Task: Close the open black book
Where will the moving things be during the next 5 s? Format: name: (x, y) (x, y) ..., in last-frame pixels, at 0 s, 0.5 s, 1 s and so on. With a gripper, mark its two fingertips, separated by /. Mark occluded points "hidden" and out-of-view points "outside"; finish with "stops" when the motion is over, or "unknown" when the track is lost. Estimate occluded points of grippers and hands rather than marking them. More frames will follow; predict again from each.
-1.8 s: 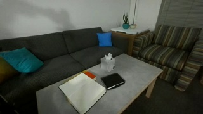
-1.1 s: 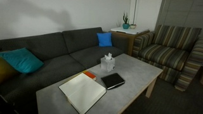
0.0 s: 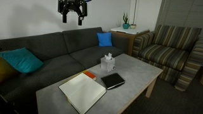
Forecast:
gripper: (81, 25)/(66, 23) (81, 34)/(67, 32) (84, 46)/(72, 44) (84, 46)/(73, 45) (82, 60)/(73, 57) (83, 62)/(74, 59) (80, 65)/(71, 63) (76, 68)/(68, 65) (76, 68)/(68, 65) (77, 69)/(70, 67) (76, 74)/(71, 72)

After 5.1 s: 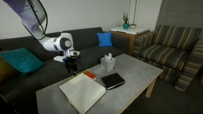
gripper: (75, 75)/(70, 73) (74, 81)/(69, 79) (73, 82)/(68, 80) (69, 83)/(64, 81) (68, 84)/(64, 83) (67, 85)/(63, 84) (67, 87)/(62, 86) (69, 88)/(64, 88) (70, 82)/(65, 85) (73, 76)/(69, 80) (79, 77)/(75, 81)

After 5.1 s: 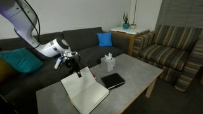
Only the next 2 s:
black book with yellow spine: (85, 91) (89, 91) (91, 95) (93, 98) (93, 98)
gripper: (81, 77)/(76, 80) (88, 75)/(84, 79) (90, 73)/(87, 78) (88, 78)/(85, 83) (89, 78)/(86, 81)

